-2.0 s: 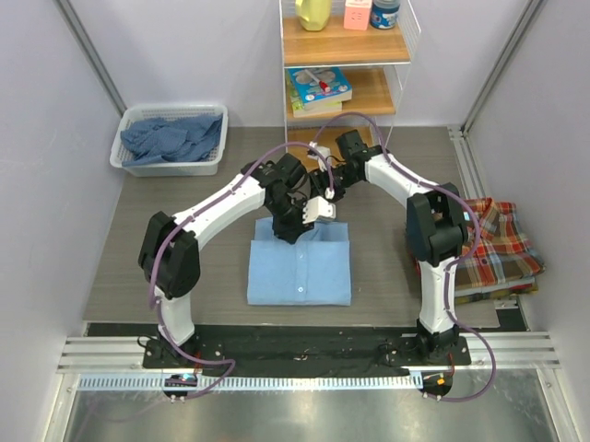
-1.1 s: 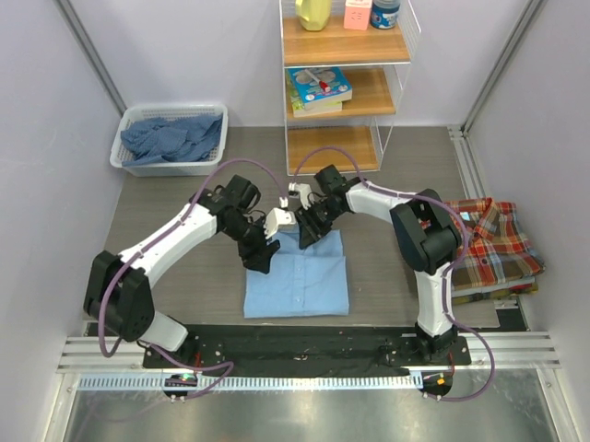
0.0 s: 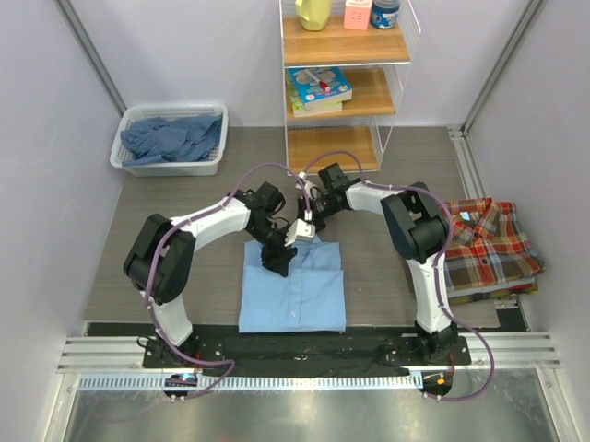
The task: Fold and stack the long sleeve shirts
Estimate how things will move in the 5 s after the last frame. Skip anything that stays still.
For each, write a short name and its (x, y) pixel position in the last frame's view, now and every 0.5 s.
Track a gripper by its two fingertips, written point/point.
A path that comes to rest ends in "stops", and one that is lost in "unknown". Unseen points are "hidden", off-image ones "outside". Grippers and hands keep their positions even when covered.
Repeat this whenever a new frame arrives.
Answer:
light blue button-up shirt: (292, 285) (292, 285) (293, 285) (292, 277) (291, 272) (291, 271) (291, 271) (291, 271) (292, 264) (295, 254) (298, 248)
robot's left gripper: (290, 263)/(288, 275) (289, 269)/(287, 277) (290, 268)/(290, 268) (288, 242)/(288, 242) (285, 234)/(285, 235) (267, 209)/(270, 224) (258, 226)/(264, 239) (259, 238)/(259, 239) (260, 231)/(260, 231) (262, 222)/(262, 222) (265, 213)/(266, 213)
robot's right gripper: (291, 239)/(291, 239) (292, 243)/(292, 243) (292, 244)/(292, 244) (293, 245)/(293, 245) (294, 241)/(294, 241) (316, 217)/(324, 216) (327, 238)/(334, 231) (334, 239)/(334, 239) (337, 227)/(337, 227) (335, 217)/(335, 217) (344, 209)/(344, 209)

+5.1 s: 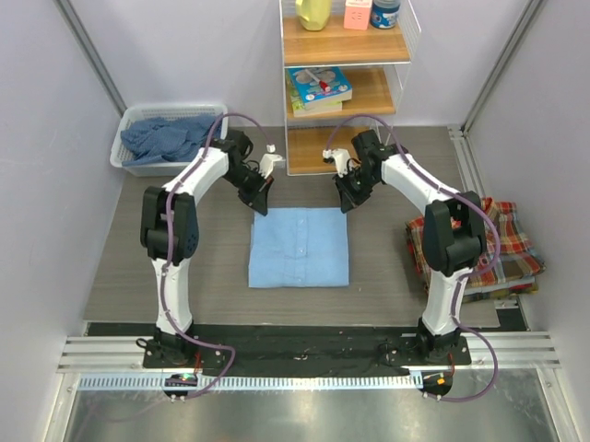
light blue button-up shirt: (299, 248) (296, 245) (293, 242) (290, 239) (289, 235) (289, 234) (289, 234) (304, 242) (307, 248) stops
robot's left gripper: (267, 213)/(267, 213) (265, 213)/(265, 213) (256, 209)/(256, 209) (249, 199)/(254, 202) (266, 219)/(279, 223) (261, 255)/(269, 237) (274, 204)/(284, 195) (274, 249)/(285, 237) (226, 207)/(244, 206) (244, 246)/(260, 240) (267, 250)/(276, 240)
robot's right gripper: (345, 211)/(345, 211) (338, 211)/(338, 211) (332, 203)/(332, 203) (329, 204)/(336, 200) (308, 204)/(323, 200) (297, 250)/(309, 258) (295, 204)/(309, 206) (291, 209)/(304, 209) (293, 234)/(302, 215) (320, 252)/(332, 232) (324, 254)/(336, 235)

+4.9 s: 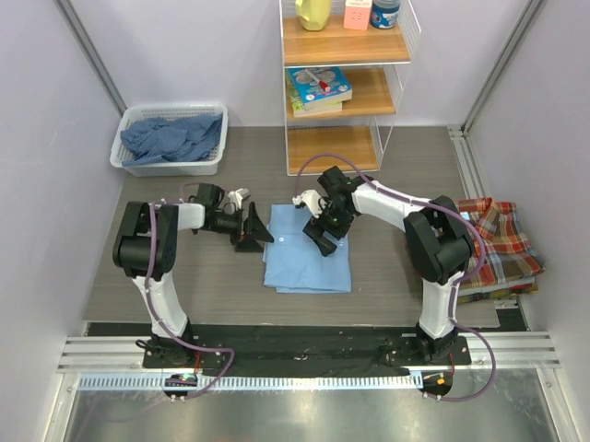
light blue button-up shirt: (307, 249) (307, 249) (282, 228) (225, 181) (229, 214) (258, 260) (265, 260) (309, 262) (337, 266) (330, 270) (323, 274)
robot's left gripper: (264, 251)/(274, 241) (275, 249)/(282, 241) (270, 241)/(270, 241) (205, 170)/(205, 170) (247, 235)/(248, 236) (289, 249)/(305, 266) (247, 249)/(249, 261) (308, 277)/(313, 287) (264, 207)/(278, 217) (231, 237)/(245, 238) (256, 252)/(267, 255)
robot's right gripper: (324, 255)/(336, 236) (324, 254)/(336, 235) (320, 250)/(335, 234) (330, 232)/(349, 225) (339, 228)/(358, 226) (343, 230)/(363, 229) (343, 238)/(360, 239) (348, 227)/(364, 229) (321, 236)/(337, 231) (287, 258)/(293, 246) (316, 223)/(322, 215)

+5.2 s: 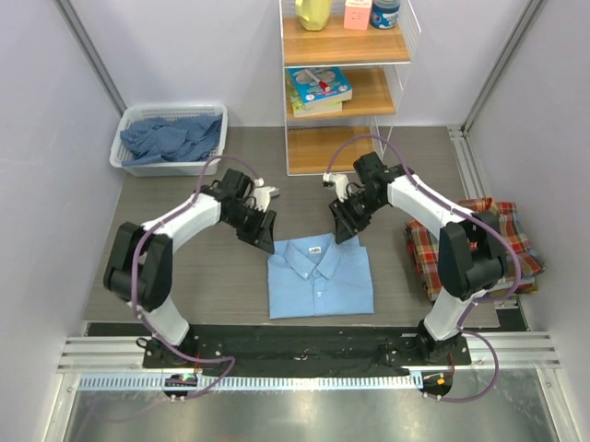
light blue button-up shirt: (320, 276) (320, 276) (320, 276) (318, 275) (317, 274) (316, 274) (310, 269) (303, 268) stops
robot's left gripper: (265, 247)/(274, 251) (270, 249)/(279, 253) (275, 254)/(276, 254) (270, 249)/(271, 249) (270, 249)/(270, 249) (270, 250)/(270, 250) (261, 248)/(261, 248) (247, 236)/(263, 244) (324, 213)/(329, 229) (335, 225)/(340, 236) (343, 236)/(345, 241)
robot's right gripper: (336, 242)/(341, 238) (360, 243)/(369, 239) (361, 254)/(371, 250) (363, 246)/(363, 246) (357, 250)/(368, 246) (360, 248)/(360, 248) (354, 238)/(354, 238) (341, 226)/(353, 222) (361, 219)/(378, 220) (359, 224)/(378, 228) (358, 228)/(378, 234)

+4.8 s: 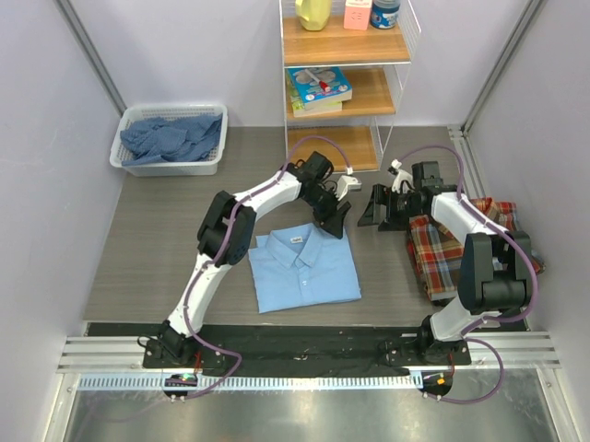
light blue button-up shirt: (303, 268) (302, 272) (301, 270) (302, 264) (307, 258) (359, 250) (411, 240) (438, 221) (449, 231) (461, 239) (470, 242)
robot's left gripper: (339, 228)/(344, 238) (343, 241)/(343, 241) (338, 231)/(338, 231) (334, 219)/(334, 219) (326, 211)/(330, 217) (286, 201)/(300, 220) (267, 218)/(282, 238) (263, 221)/(278, 242) (260, 224)/(274, 246) stops
robot's right gripper: (359, 224)/(378, 229) (356, 233)/(377, 240) (340, 235)/(354, 242) (326, 244)/(336, 247) (334, 255)/(334, 255) (380, 235)/(380, 235) (425, 235)/(426, 235) (453, 212)/(454, 212) (466, 222)/(467, 222) (506, 233)/(507, 233) (505, 242)/(510, 241)

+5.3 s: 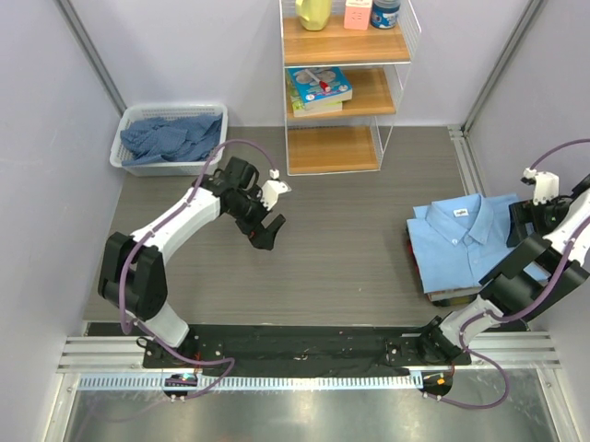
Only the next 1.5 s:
robot's left gripper: (257, 226)/(272, 247) (247, 227)/(265, 246) (238, 224)/(258, 238) (213, 202)/(239, 209)
robot's right gripper: (509, 244)/(536, 238) (517, 221)/(524, 218) (505, 240)/(515, 237) (465, 174)/(499, 158)

